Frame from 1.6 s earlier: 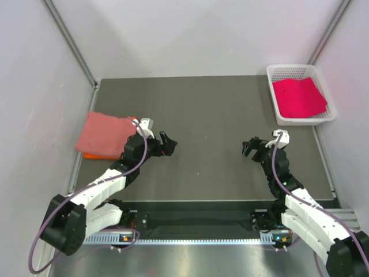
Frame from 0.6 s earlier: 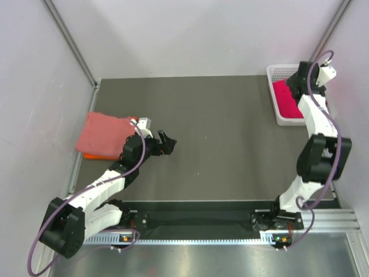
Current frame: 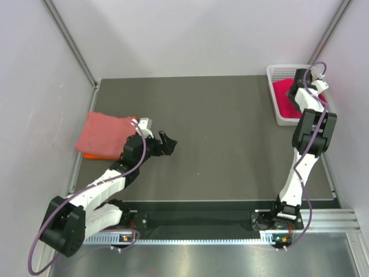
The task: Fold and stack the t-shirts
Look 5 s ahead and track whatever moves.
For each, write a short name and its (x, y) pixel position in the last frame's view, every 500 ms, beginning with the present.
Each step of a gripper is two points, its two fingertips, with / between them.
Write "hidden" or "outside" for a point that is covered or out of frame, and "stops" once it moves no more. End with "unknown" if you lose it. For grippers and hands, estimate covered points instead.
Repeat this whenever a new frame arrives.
crimson t-shirt: (299, 99) (270, 78) (241, 58) (226, 98) (215, 150) (215, 150) (215, 150) (214, 150) (208, 155) (203, 164) (206, 168)
robot's right gripper: (292, 100)/(299, 109) (298, 96)/(298, 96) (268, 41)/(269, 41) (228, 120)/(243, 120) (215, 157)/(222, 155) (208, 172)/(215, 169) (206, 175)/(213, 171) (206, 173)/(208, 172) (195, 168)/(195, 168) (235, 131)/(238, 131) (223, 151)/(233, 149)

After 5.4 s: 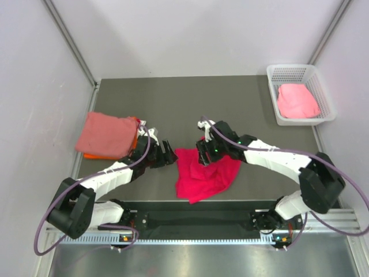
robot's left gripper: (164, 161)/(177, 158) (167, 163)/(179, 160) (168, 164)/(177, 162) (166, 165)/(176, 163) (167, 165)/(177, 164) (170, 166)/(180, 165) (172, 167)/(183, 166) (172, 167)/(183, 166) (171, 166)/(182, 164) (172, 167)/(183, 166) (192, 162)/(206, 165)
robot's right gripper: (199, 161)/(209, 156) (198, 165)/(206, 158) (203, 165)/(209, 160) (202, 169)/(206, 166) (204, 156)/(204, 156) (202, 159)/(209, 153) (200, 173)/(207, 167) (201, 170)/(207, 166) (202, 164)/(202, 164) (209, 148)/(210, 148) (211, 155)/(211, 155)

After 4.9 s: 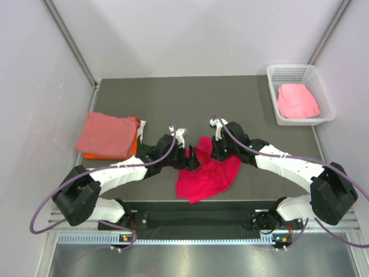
crimson t-shirt: (206, 168) (206, 168) (206, 169) (206, 170) (206, 170) (206, 170) (207, 168) (210, 165) (214, 164) stops
robot's left gripper: (187, 163)/(201, 165) (204, 166)/(209, 168) (199, 171)/(199, 171) (194, 174)/(194, 174) (197, 169)/(197, 169) (198, 166)/(198, 166) (197, 167)/(197, 167) (190, 159)/(195, 160) (178, 155)/(191, 157) (170, 159)/(184, 161) (170, 162)/(183, 164)
robot's right gripper: (211, 155)/(211, 155) (210, 151)/(210, 151) (217, 149)/(224, 148) (211, 153)/(219, 150) (203, 154)/(211, 150) (199, 157)/(205, 153) (205, 147)/(205, 147) (244, 121)/(244, 121) (272, 127)/(272, 127) (271, 135)/(271, 135) (278, 135)/(278, 135)

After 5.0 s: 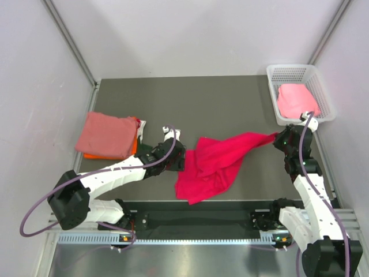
crimson t-shirt: (216, 164) (216, 164) (216, 164) (216, 164) (216, 164) (211, 161) (199, 154) (191, 151) (189, 147) (193, 123) (210, 71)
robot's left gripper: (170, 162)/(183, 164) (175, 166)/(185, 168) (182, 187)/(191, 189) (188, 202)/(196, 203) (193, 200)/(193, 200) (180, 145)/(180, 145) (159, 117)/(159, 117) (144, 112)/(144, 112) (144, 114)/(144, 114) (149, 75)/(149, 75) (114, 60)/(114, 60)
robot's right gripper: (278, 135)/(278, 135) (278, 139)/(278, 139) (278, 139)/(278, 139) (277, 140)/(277, 140) (277, 141)/(277, 141) (276, 141)/(276, 141) (278, 130)/(278, 130) (284, 131)/(284, 131) (281, 129)/(281, 129) (281, 85)/(281, 85) (311, 86)/(311, 86)

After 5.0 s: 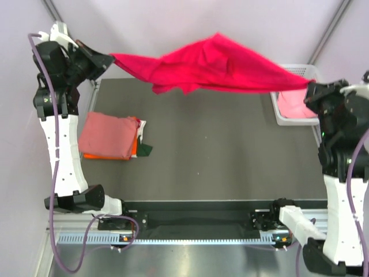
crimson t-shirt: (212, 68) (181, 113) (190, 133) (199, 138) (199, 139) (199, 139) (199, 139) (199, 139) (199, 139) (200, 138) (201, 135)
robot's left gripper: (112, 58)/(112, 58) (110, 41)/(110, 41) (148, 64)/(148, 64) (134, 99)/(142, 85) (124, 117)/(135, 104) (146, 143)/(160, 138) (157, 169)/(171, 166) (160, 171)/(171, 169) (168, 167)/(169, 166) (172, 150)/(172, 150) (171, 134)/(183, 130)
robot's right gripper: (311, 82)/(311, 82) (303, 109)/(303, 109) (288, 124)/(288, 124) (288, 128)/(288, 128) (287, 132)/(287, 132) (286, 132)/(286, 132) (285, 134)/(285, 134) stops

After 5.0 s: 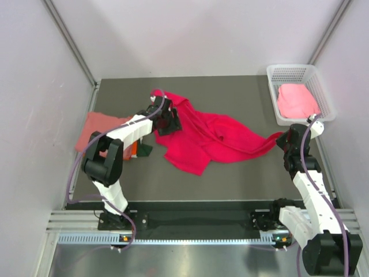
crimson t-shirt: (201, 134) (201, 134) (201, 134) (201, 134) (201, 135) (199, 135) (196, 115) (206, 108) (183, 154) (194, 122) (201, 63)
robot's left gripper: (170, 133)/(182, 129) (162, 151)/(171, 149) (165, 158)/(172, 156) (168, 158)/(168, 158) (165, 158)/(165, 158) (163, 150)/(163, 150) (152, 81)/(152, 81) (93, 75)/(93, 75) (87, 36)/(87, 36) (141, 30)/(141, 30) (139, 16)/(139, 16)
robot's right gripper: (283, 135)/(283, 135) (282, 135)/(282, 135) (281, 135)/(281, 135) (281, 135)/(281, 135) (281, 135)/(281, 135) (274, 136)/(274, 136) (266, 90)/(267, 90) (313, 92)/(313, 92) (334, 73)/(334, 73) (289, 55)/(290, 55) (286, 53)/(286, 53)

